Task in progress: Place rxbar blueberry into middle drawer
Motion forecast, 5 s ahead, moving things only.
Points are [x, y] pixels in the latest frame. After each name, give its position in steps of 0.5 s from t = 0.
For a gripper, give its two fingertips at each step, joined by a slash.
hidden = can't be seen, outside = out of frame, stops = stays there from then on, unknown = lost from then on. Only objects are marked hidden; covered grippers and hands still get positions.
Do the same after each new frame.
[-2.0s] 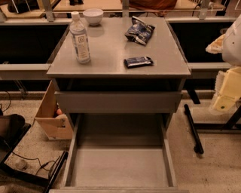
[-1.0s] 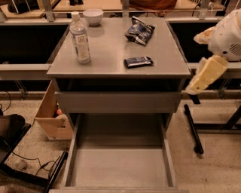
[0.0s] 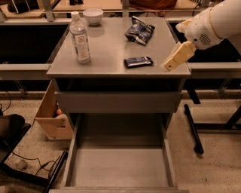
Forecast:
dark blue rxbar blueberry bar: [139, 62] [139, 62] [139, 62] [139, 62] [138, 62] [138, 62] [139, 60] [139, 59] [140, 57] [146, 60] [153, 63]
robot gripper with yellow fingers: [164, 68]/[177, 27] [148, 65]/[158, 29] [138, 64]/[144, 32] [138, 66]/[140, 38] [139, 66]/[140, 45] [140, 65]/[141, 53] [140, 63]/[142, 55] [141, 62]/[142, 54] [142, 60]/[143, 52] [148, 64]/[150, 56] [155, 67]/[156, 60]

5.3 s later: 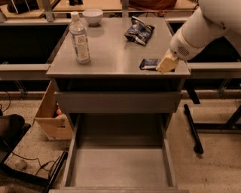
dark blue rxbar blueberry bar: [157, 65] [158, 87] [156, 90] [148, 106] [145, 126] [140, 134] [138, 141] [137, 145] [137, 147] [138, 151] [142, 162]
robot gripper with yellow fingers: [159, 70]/[160, 63] [158, 92]/[160, 86] [156, 96]/[158, 90] [149, 112]/[150, 106] [145, 132]/[147, 126] [141, 139]/[143, 134] [138, 147]/[140, 141] [137, 151]/[140, 145] [137, 153]/[139, 147] [136, 154]/[141, 146] [134, 156]/[145, 142]

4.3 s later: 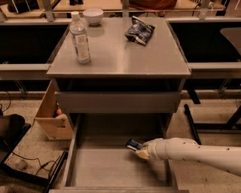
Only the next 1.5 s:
dark blue rxbar blueberry bar: [137, 147] [141, 159] [144, 164] [144, 164]
robot gripper with yellow fingers: [137, 153]/[139, 147] [135, 155]/[144, 144] [132, 162]/[153, 137] [140, 161]/[159, 131]

